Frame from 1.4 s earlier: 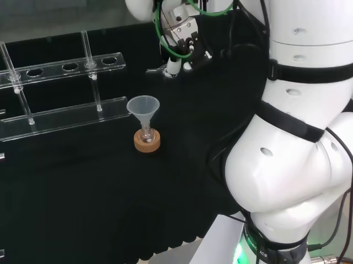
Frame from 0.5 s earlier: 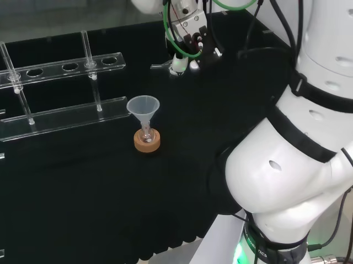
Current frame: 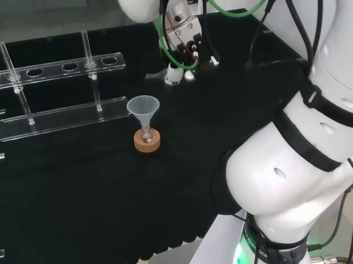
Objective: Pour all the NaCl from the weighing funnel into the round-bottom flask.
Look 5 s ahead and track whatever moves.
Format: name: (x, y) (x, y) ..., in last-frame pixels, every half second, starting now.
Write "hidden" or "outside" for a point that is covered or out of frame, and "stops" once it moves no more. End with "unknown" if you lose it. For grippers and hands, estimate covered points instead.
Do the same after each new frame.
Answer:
glass weighing funnel: (173, 76) (172, 82) (171, 88) (170, 92) (169, 92) (168, 91) (167, 91) (164, 92) (163, 92) (167, 92) (171, 92)
robot's hand: (177, 82) (176, 94) (177, 99) (177, 100) (178, 100) (178, 98) (178, 99) (178, 99) (172, 98) (180, 97) (181, 96)

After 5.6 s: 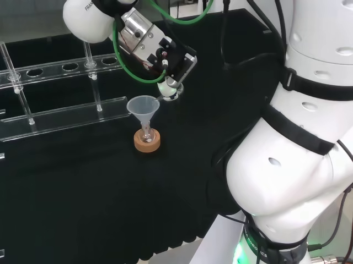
glass weighing funnel: (170, 92) (170, 92) (169, 92) (168, 91) (167, 91) (167, 90) (165, 90) (164, 90) (162, 89) stops
robot's hand: (180, 96) (180, 96) (179, 94) (179, 93) (179, 93) (178, 92) (177, 91) (176, 91) (174, 90) stops

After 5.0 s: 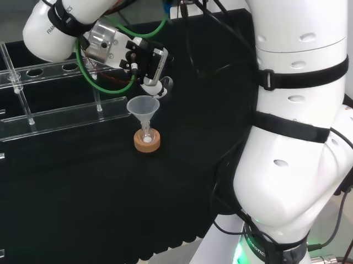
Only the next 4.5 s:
glass weighing funnel: (160, 89) (159, 90) (159, 90) (158, 89) (158, 87) (159, 86) (162, 84) (165, 83) (169, 81) (172, 79)
robot's hand: (172, 89) (170, 88) (170, 87) (169, 86) (169, 85) (169, 85) (171, 86) (173, 84) (179, 83) (183, 84)

